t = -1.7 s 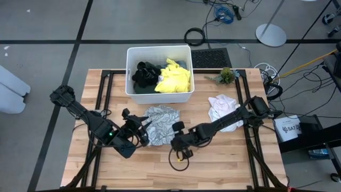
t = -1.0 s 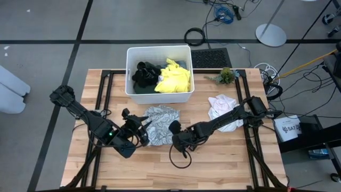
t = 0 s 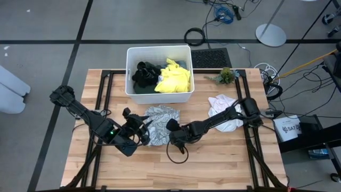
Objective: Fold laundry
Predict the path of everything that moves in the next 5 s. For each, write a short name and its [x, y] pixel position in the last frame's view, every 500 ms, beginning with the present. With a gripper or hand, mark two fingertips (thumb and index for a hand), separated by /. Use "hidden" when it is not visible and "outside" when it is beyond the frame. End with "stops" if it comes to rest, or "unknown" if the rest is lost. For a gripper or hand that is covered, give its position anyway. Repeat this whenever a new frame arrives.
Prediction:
gray leaf-patterned cloth: [161, 125] [163, 119] [166, 113] [168, 107] [160, 66] [146, 59] [151, 69] [152, 69] [154, 69] [154, 70] [152, 74]
human hand: outside outside outside outside outside [164, 186]/[173, 184] [186, 190]/[182, 178] [191, 191]/[192, 184] outside outside outside
robot's left gripper: [150, 116]/[153, 121] [150, 117]/[153, 121] [150, 120]/[153, 124] [149, 123]/[152, 128] [150, 120]/[153, 124] [150, 115]/[153, 118] [149, 115]/[153, 118] [148, 112]/[151, 116] [145, 106]/[148, 111] [144, 103]/[148, 107] [145, 103]/[148, 107]
robot's right gripper: [178, 131]/[173, 127] [175, 127]/[175, 127] [174, 122]/[174, 122] [176, 93]/[176, 93] [166, 45]/[166, 45] [147, 38]/[147, 38] [169, 64]/[169, 64] [174, 69]/[174, 67] [162, 70]/[161, 62] [146, 65]/[146, 65] [144, 80]/[144, 80]

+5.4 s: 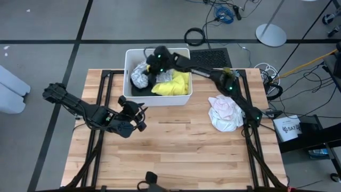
pink cloth: [223, 107] [223, 107] [223, 107] [223, 107] [223, 107] [223, 107] [218, 110] [202, 120] [186, 131] [191, 133] [191, 132]
robot's left gripper: [145, 103]/[148, 107] [146, 103]/[149, 108] [146, 103]/[149, 108] [146, 103]/[149, 107] [155, 105]/[158, 109] [176, 119]/[176, 123] [174, 118]/[174, 123] [157, 107]/[158, 111] [153, 105]/[154, 109] stops
robot's right gripper: [143, 74]/[143, 74] [160, 69]/[160, 69] [189, 117]/[189, 117] [212, 121]/[212, 121] [232, 112]/[233, 111] [226, 109]/[232, 106] [228, 109]/[231, 107] [218, 105]/[218, 105] [197, 113]/[197, 113] [194, 128]/[194, 128] [193, 121]/[194, 116]

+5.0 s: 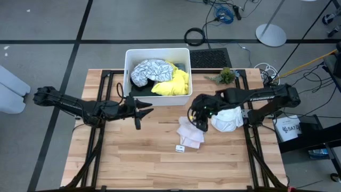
pink cloth: [191, 132] [191, 129] [191, 129] [191, 129] [191, 129] [190, 128] [189, 131] [184, 118] [185, 109] stops
robot's left gripper: [153, 105]/[154, 110] [153, 106]/[154, 111] [153, 106]/[154, 111] [153, 106]/[154, 111] [153, 106]/[154, 111] [153, 106]/[154, 111] [154, 111]/[155, 116] [160, 118]/[160, 123] [170, 120]/[170, 125] [180, 119]/[180, 126] [178, 120]/[178, 130]
robot's right gripper: [193, 123]/[194, 118] [205, 129]/[204, 123] [204, 140]/[203, 135] [202, 141]/[202, 136] [202, 142]/[203, 137] [202, 137]/[202, 137] [194, 128]/[194, 128] [191, 107]/[191, 107] [192, 93]/[192, 93] stops

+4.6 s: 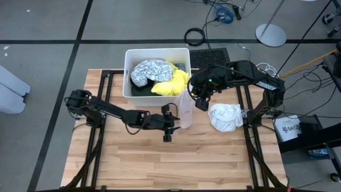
pink cloth: [185, 107] [185, 107] [186, 107] [186, 108] [187, 108] [186, 113] [184, 118] [183, 123] [181, 140] [181, 144] [179, 146]
robot's left gripper: [180, 119]/[181, 127] [177, 120]/[177, 129] [174, 116]/[176, 123] [181, 119]/[184, 127] [183, 117]/[187, 125] [189, 124]/[189, 125] [176, 126]/[176, 126] [160, 125]/[160, 125] [164, 148]/[164, 148] [177, 145]/[177, 145] [177, 145]/[177, 146]
robot's right gripper: [191, 92]/[191, 92] [193, 93]/[193, 93] [193, 93]/[193, 93] [193, 94]/[193, 94] [192, 94]/[192, 94] [194, 94]/[194, 94] [200, 100]/[200, 100] [206, 116]/[206, 116] [204, 137]/[204, 137] [185, 140]/[185, 140] [180, 142]/[180, 141]

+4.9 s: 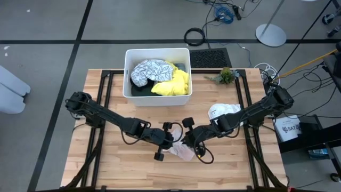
pink cloth: [180, 146] [177, 146] [174, 146] [176, 142] [176, 131] [169, 90] [166, 75] [165, 71] [166, 71] [167, 69] [169, 67]
robot's left gripper: [177, 146]/[177, 146] [179, 143]/[179, 143] [179, 139]/[179, 140] [173, 136]/[172, 141] [156, 121]/[156, 126] [142, 111]/[144, 116] [145, 110]/[146, 115] [145, 113]/[146, 118] stops
robot's right gripper: [180, 142]/[180, 142] [180, 145]/[179, 139] [177, 146]/[175, 140] [177, 140]/[177, 139] [182, 128]/[182, 128] [178, 84]/[178, 84] [170, 56]/[170, 56] [168, 66]/[168, 66] [170, 67]/[170, 65] [169, 64]/[171, 57] [186, 75]/[189, 68]

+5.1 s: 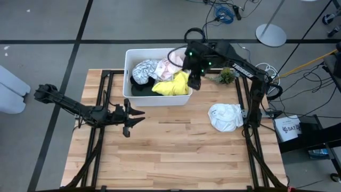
white cloth: [226, 117] [226, 117] [226, 117] [226, 117] [226, 117] [204, 132] [181, 147] [184, 145] stops
robot's left gripper: [145, 114]/[145, 119] [145, 113]/[145, 119] [145, 113]/[145, 118] [145, 112]/[145, 117] [145, 112]/[145, 117] [145, 112]/[145, 117] [145, 112]/[145, 117] [146, 113]/[146, 118] [159, 115]/[159, 120] [175, 121]/[176, 126] [177, 124]/[178, 128]
robot's right gripper: [188, 82]/[190, 75] [200, 118]/[200, 111] [214, 138]/[216, 131] [218, 132]/[221, 126] [217, 130]/[217, 129] [195, 133]/[195, 133] [194, 131]/[194, 131] [190, 134]/[190, 130] [194, 133]/[195, 125] [209, 133]/[212, 125] [209, 138]/[212, 131]

